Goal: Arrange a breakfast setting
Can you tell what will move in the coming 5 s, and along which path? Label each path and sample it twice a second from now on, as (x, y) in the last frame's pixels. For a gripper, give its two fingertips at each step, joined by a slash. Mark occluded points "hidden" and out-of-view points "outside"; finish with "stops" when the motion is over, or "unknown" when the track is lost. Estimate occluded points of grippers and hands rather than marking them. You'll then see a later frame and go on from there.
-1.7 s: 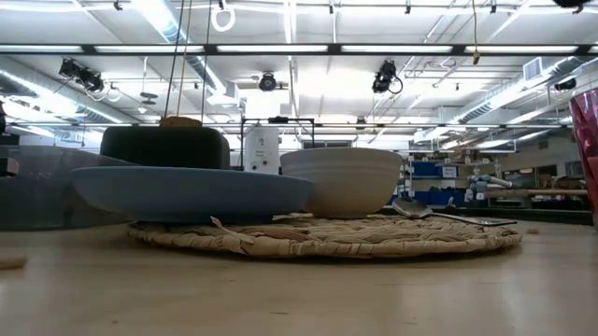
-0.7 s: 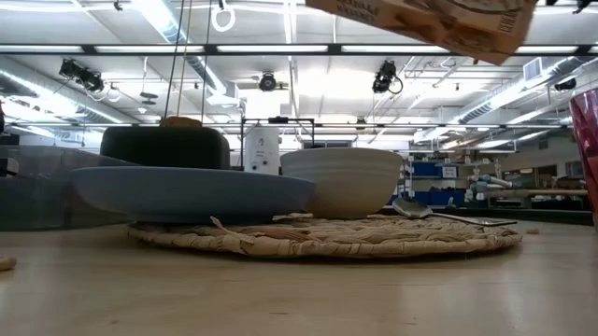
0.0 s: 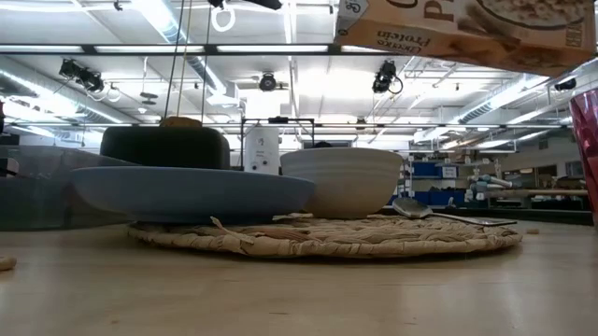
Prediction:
orange Cheerios cereal box: (467, 21) (465, 24) (463, 28) (464, 35) (463, 40) (464, 40) (466, 41) (467, 43) (466, 44) (461, 48) (454, 54)
robot's left gripper: (282, 10)/outside (287, 20)/outside (302, 53)/(329, 28) (319, 69)/(348, 45) (318, 77)/(348, 55) (319, 76)/(349, 54) (318, 77)/(348, 54) (308, 75)/(337, 53) (304, 77)/(332, 54) (302, 79)/(331, 56) (299, 81)/(328, 59)
robot's right gripper: outside outside/(504, 0) outside/(496, 14) outside/(497, 18) outside/(492, 21) outside/(493, 21) outside/(494, 20) outside/(495, 18) outside/(495, 20) outside/(490, 22) (502, 9)/(479, 32)

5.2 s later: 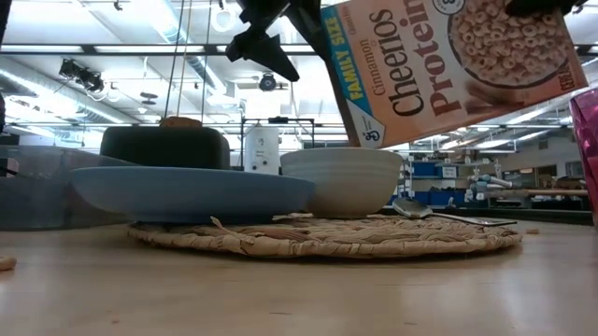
orange Cheerios cereal box: (451, 57) (452, 52) (454, 49) (458, 45) (466, 31) (469, 21) (467, 11) hidden hidden hidden hidden
robot's left gripper: (298, 82)/(327, 60) (294, 63)/(322, 37) (294, 61)/(322, 34) (295, 49)/(322, 19) (297, 5)/outside outside outside outside outside outside outside
robot's right gripper: (503, 7)/(480, 30) (507, 2)/(482, 27) (511, 0)/(485, 25) outside/(483, 23) outside/(500, 11) outside outside outside outside outside outside

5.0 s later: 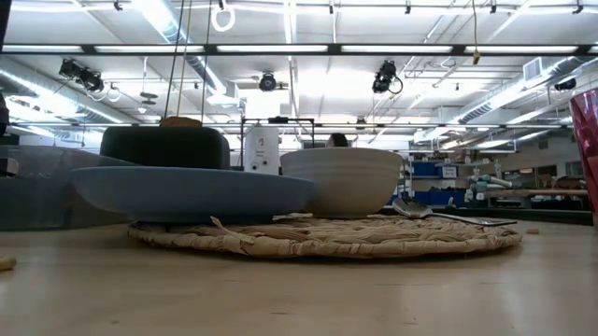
orange Cheerios cereal box: hidden hidden hidden (359, 17) (395, 87) (395, 119) (393, 134) (392, 140) (387, 139) (387, 139) (393, 141)
robot's left gripper: outside outside outside (337, 9)/outside (372, 92)/(385, 84) (372, 127)/(387, 122) (373, 142)/(391, 137) (366, 141)/(389, 135) (346, 137)/(367, 129) (351, 135)/(372, 127) (354, 136)/(374, 127)

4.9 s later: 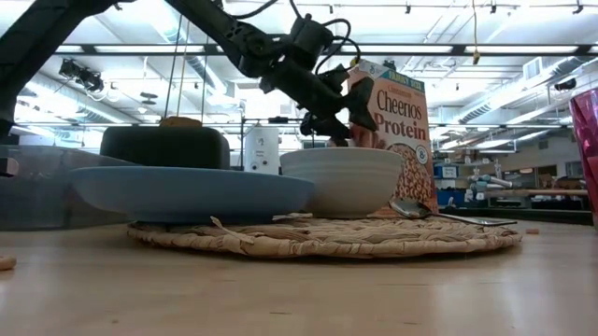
orange Cheerios cereal box: (393, 141) (394, 141) (394, 140) (394, 140) (399, 139) (420, 137) (438, 138) (450, 143) (457, 146) stops
robot's left gripper: (355, 136)/(376, 127) (356, 137)/(377, 124) (356, 133)/(378, 124) (357, 132)/(379, 123) (355, 132)/(377, 123) (348, 120)/(368, 110) (330, 92)/(348, 79) (313, 33)/(329, 12) (309, 28)/(324, 5) (309, 27)/(325, 3) (314, 9)/outside
robot's right gripper: outside outside outside/(414, 15) (405, 42)/(399, 46) (402, 82)/(394, 83) (411, 86)/(411, 86) (441, 81)/(441, 82) (453, 92)/(451, 92) (450, 74)/(446, 75) (440, 52)/(437, 53) outside/(411, 8)

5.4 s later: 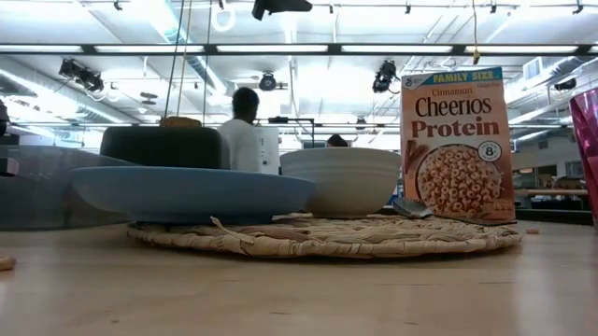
shiny pink pouch: (591, 154) (591, 154) (591, 154) (577, 145) (406, 131) (372, 164) (372, 167) (368, 168) (363, 171) stops
robot's left gripper: (314, 8)/outside (315, 5)/outside outside outside outside outside outside outside outside outside (223, 54)/(229, 40)
robot's right gripper: outside (591, 34)/outside (596, 109)/outside (584, 100)/(585, 100) (425, 108)/(424, 108) (389, 143)/(389, 143) (387, 146)/(385, 146) (382, 148)/(379, 148) (380, 146)/(370, 144) (372, 121)/(362, 120) (369, 53)/(361, 56)

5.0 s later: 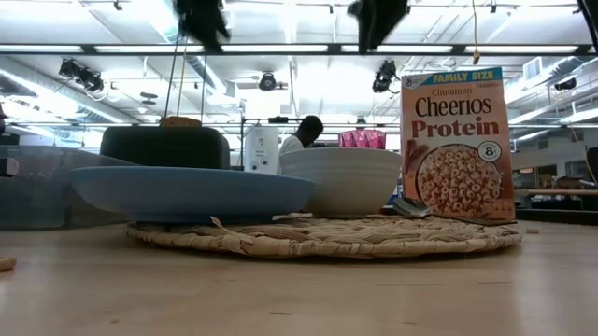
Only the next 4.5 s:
slice of toast: (180, 141) (180, 141) (180, 139) (180, 137) (180, 129) (186, 89) (209, 23) (213, 47) (206, 141) (204, 161)
robot's left gripper: (223, 54)/(229, 40) (189, 111)/(185, 108) (183, 130)/(179, 128) (178, 130)/(177, 129) (177, 119)/(177, 119) (182, 79)/(182, 78) (199, 5)/(199, 0) (204, 17)/(202, 9) (204, 120)/(203, 115) (196, 149)/(193, 135)
robot's right gripper: (369, 53)/(361, 56) outside outside outside outside outside outside outside outside outside

